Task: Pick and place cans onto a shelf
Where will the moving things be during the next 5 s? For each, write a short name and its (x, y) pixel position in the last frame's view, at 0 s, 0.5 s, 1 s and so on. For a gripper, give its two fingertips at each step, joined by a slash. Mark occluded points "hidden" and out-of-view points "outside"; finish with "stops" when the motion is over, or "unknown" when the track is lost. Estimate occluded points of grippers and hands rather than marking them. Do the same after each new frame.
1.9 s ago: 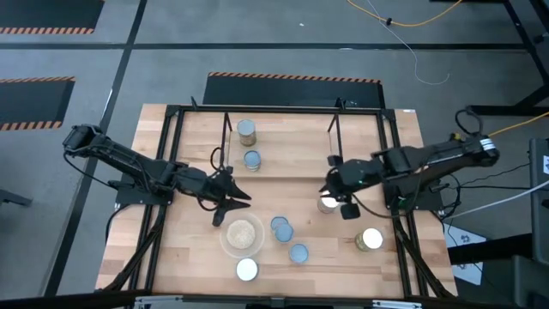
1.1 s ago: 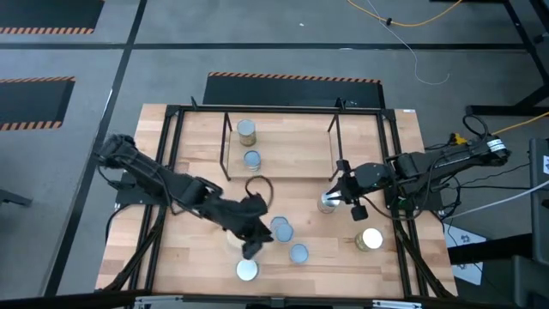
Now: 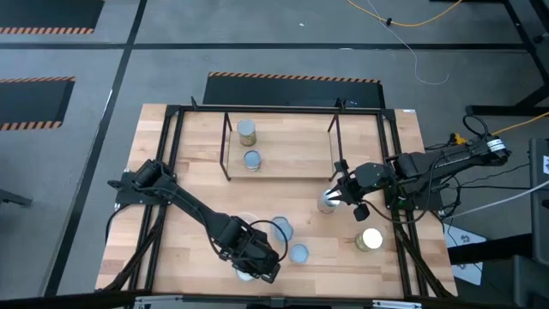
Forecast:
tall can with red label: (247, 270) (247, 270) (247, 270) (247, 270) (246, 268) (245, 266) (250, 265) (250, 259) (250, 240) (252, 220) (259, 197)
robot's left gripper: (252, 273)/(257, 276) (255, 267)/(261, 269) (254, 268)/(260, 271) (254, 269)/(259, 272) (253, 267)/(256, 269) (254, 268)/(254, 268) (260, 270)/(260, 270) (257, 261)/(257, 261) (255, 238)/(255, 238) (249, 223)/(249, 223) (255, 199)/(255, 199)

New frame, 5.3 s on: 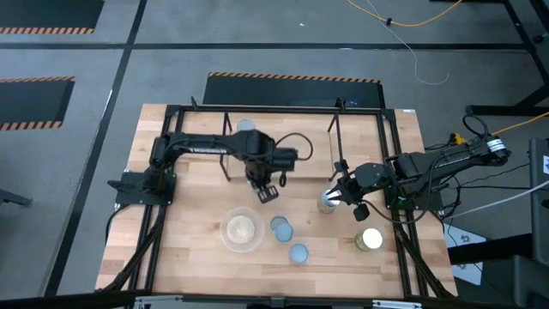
tall can with red label: (265, 181) (272, 171) (276, 154) (274, 139) (276, 138) (273, 140) (269, 142) (268, 141) (269, 141) (274, 140) (269, 138)
robot's left gripper: (259, 185)/(259, 185) (268, 169)/(268, 169) (270, 150)/(270, 150) (267, 135)/(267, 135) (270, 135)/(270, 135) (267, 137)/(267, 137) (266, 138)/(266, 138) (264, 140)/(264, 140) (265, 139)/(265, 139) (269, 137)/(269, 137) (269, 136)/(269, 138)

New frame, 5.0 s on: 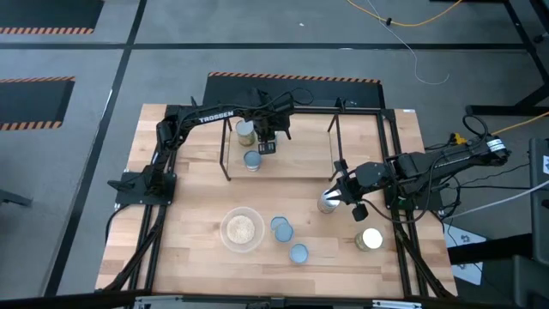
robot's left gripper: (269, 136)/(269, 138) (271, 136)/(272, 139) (271, 133)/(271, 139) (274, 134)/(274, 139) (275, 135)/(276, 136) (276, 136)/(276, 136) (276, 137)/(276, 138) (278, 135)/(281, 138) (281, 132)/(283, 135) (274, 157)/(274, 162) (257, 198)/(257, 203)
robot's right gripper: (327, 199)/(325, 194) (327, 199)/(325, 194) (327, 199)/(325, 195) (327, 199)/(325, 195) (327, 199)/(325, 195) (327, 199)/(325, 194) (327, 199)/(325, 194) (327, 199)/(325, 194) (327, 199)/(325, 194) (323, 200)/(321, 195) (325, 218)/(322, 213)

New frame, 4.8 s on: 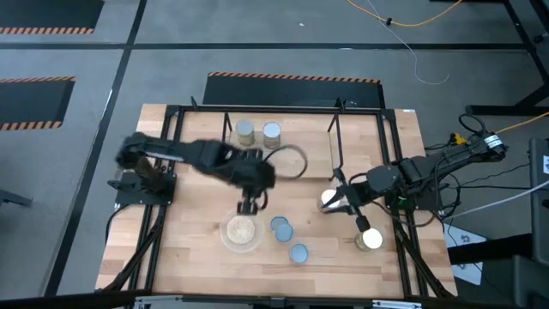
short can with silver lid: (298, 253) (298, 253) (298, 253) (298, 253) (298, 253) (298, 253) (299, 253) (299, 253) (299, 252) (301, 252) (298, 241)
robot's left gripper: (265, 183)/(265, 189) (250, 211)/(250, 216) (246, 227)/(245, 232) (243, 236)/(242, 241) stops
robot's right gripper: (324, 213)/(322, 208) (326, 224)/(323, 219) (314, 266)/(312, 261) (310, 276)/(308, 271) (305, 267)/(303, 262) (307, 264)/(305, 260) (308, 263)/(306, 259) (304, 262)/(303, 258) (304, 263)/(302, 258) (303, 261)/(303, 260) (309, 270)/(309, 269)

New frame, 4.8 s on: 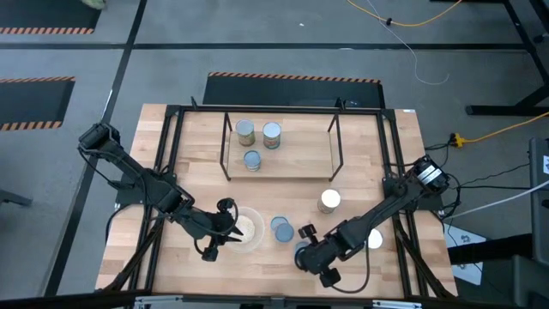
short can with silver lid: (303, 251) (290, 226) (278, 198) (273, 162) stops
robot's left gripper: (243, 236)/(242, 241) (243, 236)/(242, 241) (243, 236)/(242, 241) (243, 236)/(242, 241) (243, 236)/(242, 241) (243, 236)/(242, 241) (243, 236)/(242, 241) (243, 236)/(242, 241) (244, 234)/(243, 239) (245, 233)/(243, 238) (250, 217)/(250, 222)
robot's right gripper: (306, 261)/(305, 260) (308, 270)/(308, 269) (282, 202)/(281, 202) (274, 170)/(274, 169) (273, 165)/(272, 165) (274, 165)/(274, 164) (274, 165)/(274, 164) (274, 165)/(273, 164) (274, 167)/(273, 161) (272, 170)/(271, 164) (274, 210)/(272, 203)

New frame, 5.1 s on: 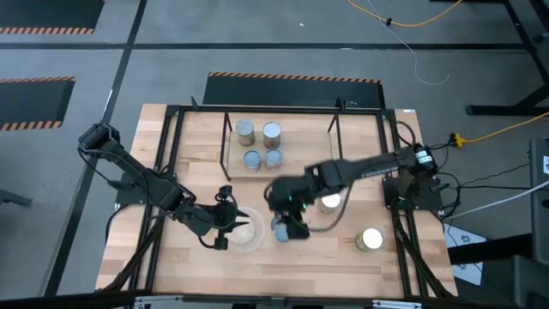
robot's right gripper: (277, 223)/(276, 216) (295, 256)/(291, 249) (292, 253)/(290, 245) (293, 251)/(289, 244) (293, 245)/(289, 238) (293, 246)/(289, 239) (291, 242)/(287, 236) (291, 244)/(287, 238) (290, 242)/(287, 237) stops

